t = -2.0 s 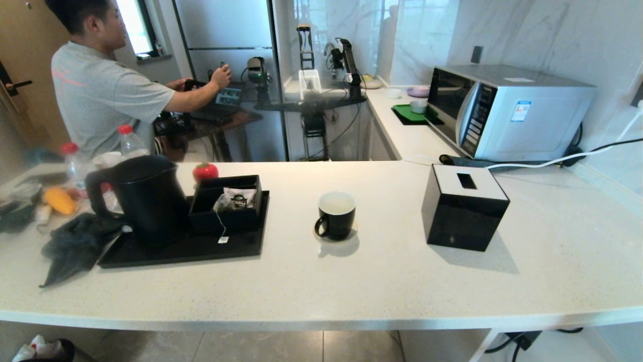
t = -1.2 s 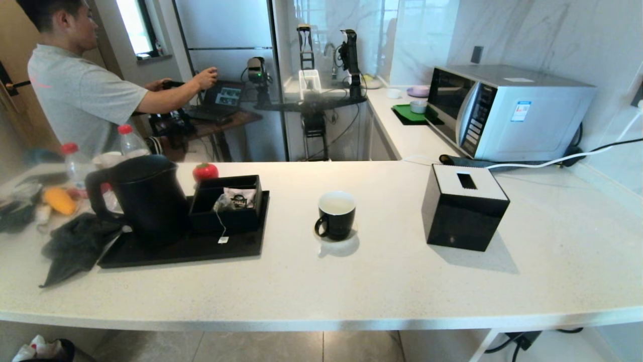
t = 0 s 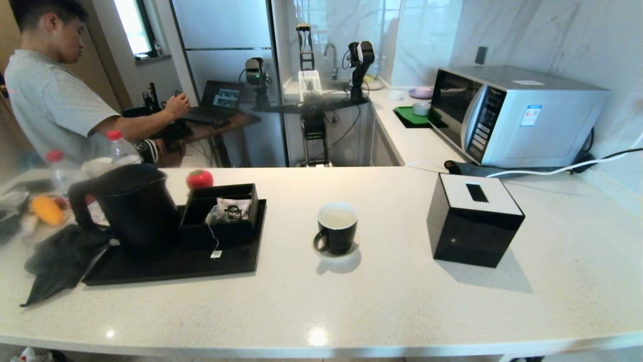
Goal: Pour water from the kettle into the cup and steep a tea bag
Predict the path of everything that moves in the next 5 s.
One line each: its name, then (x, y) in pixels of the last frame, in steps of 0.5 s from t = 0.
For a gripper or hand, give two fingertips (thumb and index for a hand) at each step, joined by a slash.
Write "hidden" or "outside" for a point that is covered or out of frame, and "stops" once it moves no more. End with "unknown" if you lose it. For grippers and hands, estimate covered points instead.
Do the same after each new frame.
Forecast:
black electric kettle: (130, 210) (120, 218) stops
hand on the right: (179, 97)/(186, 96) (179, 100)/(186, 99) (179, 103)/(186, 102) (182, 106)/(190, 107) (174, 117)/(183, 119) (133, 149)/(141, 151) (131, 143)/(140, 145) (138, 146)/(148, 148) (147, 143)/(156, 147) (144, 150)/(152, 155) (144, 152)/(152, 157)
robot's left gripper: outside outside outside outside outside outside (10, 227)/(12, 226) outside outside/(32, 254) (1, 250)/(55, 242) (11, 242)/(68, 235)

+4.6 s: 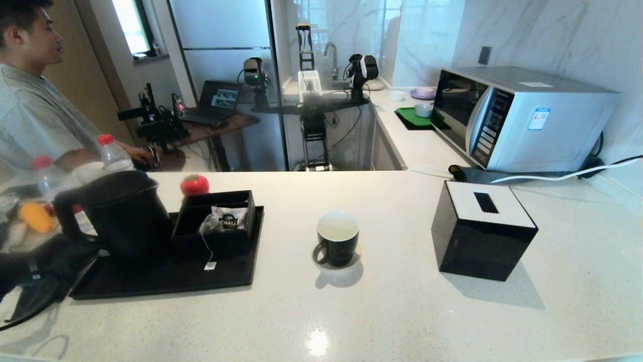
hand on the right: (144, 152)/(152, 157) (144, 152)/(152, 157) (145, 153)/(153, 157) (145, 152)/(153, 156) (148, 144)/(156, 148) (147, 143)/(156, 147) (145, 137)/(153, 138) (147, 138)/(155, 139) (146, 137)/(154, 139) (147, 138)/(155, 140) (147, 141)/(155, 144)
robot's left gripper: (2, 248)/(58, 240) (13, 240)/(70, 233) (23, 235)/(79, 229) (36, 231)/(90, 227) (42, 218)/(95, 216) (52, 208)/(101, 208) (59, 192)/(107, 194) (61, 184)/(109, 188) (74, 186)/(98, 188) (82, 187)/(93, 188) (85, 185)/(95, 186)

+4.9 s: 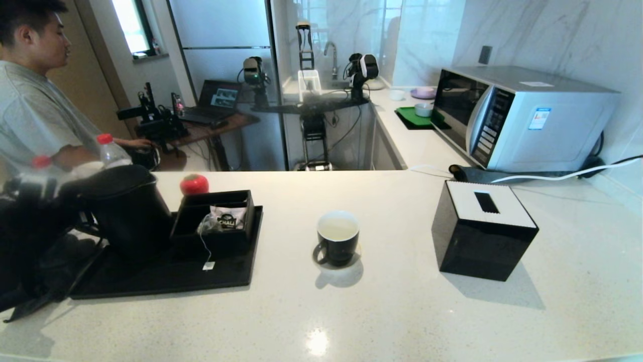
black electric kettle: (121, 213) (112, 213) (103, 212) (96, 213) (96, 215) (104, 223) (126, 229) (156, 233) (185, 232) (212, 222) (240, 212)
hand on the right: (146, 141)/(154, 144) (153, 143)/(162, 147) (161, 145)/(169, 150) (168, 141)/(177, 145) (176, 109)/(183, 110) (179, 103)/(187, 103) outside outside outside outside (179, 106)/(187, 106)
robot's left gripper: (85, 186)/(95, 187) (77, 184)/(88, 184) (57, 181)/(69, 181) (37, 177)/(51, 177) (32, 173)/(46, 173) (49, 173)/(64, 174) (71, 173)/(85, 175) (98, 166)/(112, 169) (148, 172)/(162, 176) (175, 171)/(189, 175) (192, 157)/(205, 162)

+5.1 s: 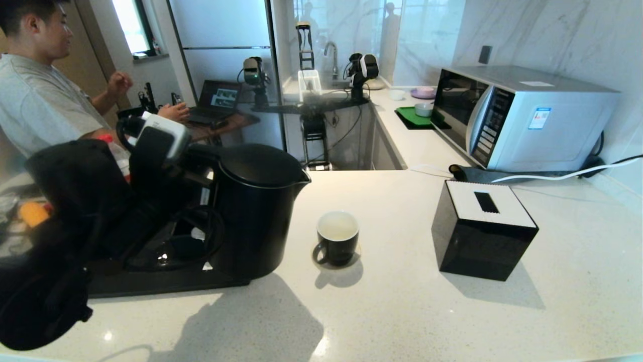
black electric kettle: (247, 209) (253, 217) (256, 220) (258, 222) (259, 223) (262, 218) stops
hand on the right: (179, 106)/(187, 106) (178, 103)/(185, 103) (181, 96)/(189, 95) (187, 86)/(194, 85) (192, 75)/(200, 74) (202, 68)/(210, 67) (212, 63)/(219, 62) (219, 64)/(226, 63) stops
robot's left gripper: (195, 153)/(209, 157) (204, 166)/(217, 170) (214, 163)/(226, 168) (219, 164)/(231, 170) (221, 167)/(231, 173) (224, 163)/(235, 170) (228, 156)/(239, 163) (232, 157)/(242, 164) (233, 157)/(243, 164) stops

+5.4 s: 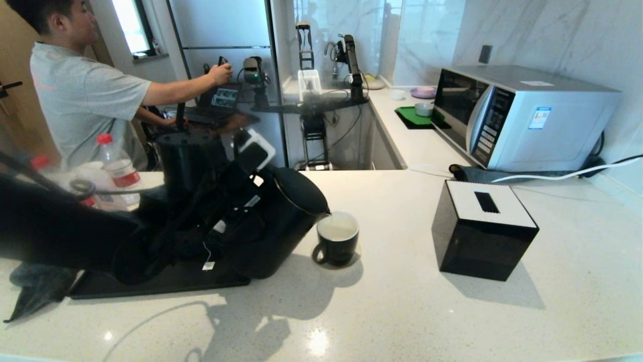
hand on the right: (222, 66)/(229, 65) (223, 67)/(230, 66) (221, 66)/(228, 65) (213, 60)/(220, 59) (199, 63)/(208, 65) (188, 70)/(198, 76) (189, 79)/(199, 84) stops
robot's left gripper: (244, 160)/(253, 168) (249, 161)/(258, 169) (251, 160)/(260, 168) (251, 156)/(260, 164) (251, 153)/(259, 161) (251, 152)/(259, 161) (250, 152)/(258, 160) (249, 150)/(258, 159) (250, 149)/(258, 157) (252, 148)/(260, 157) (251, 156)/(260, 164)

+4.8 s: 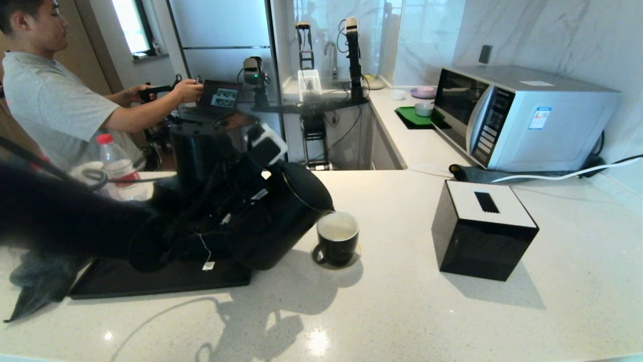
black electric kettle: (272, 212) (274, 214) (274, 203) (222, 186) (169, 169) (92, 190) (57, 215) (60, 224) (79, 225) (100, 223) (117, 219)
hand on the right: (191, 80)/(201, 85) (190, 81)/(200, 85) (184, 92)/(191, 93) (182, 91)/(190, 94) (181, 90)/(190, 96) (185, 82)/(193, 83) (198, 72)/(206, 72) (207, 70)/(215, 70) (213, 71)/(220, 70) (217, 71)/(224, 70) (219, 71)/(226, 70)
robot's left gripper: (252, 153)/(260, 161) (247, 158)/(257, 165) (235, 147)/(246, 153) (188, 127)/(202, 132) (91, 130)/(109, 131) outside/(6, 164) outside outside outside (25, 210)/(41, 206) (51, 210)/(66, 207)

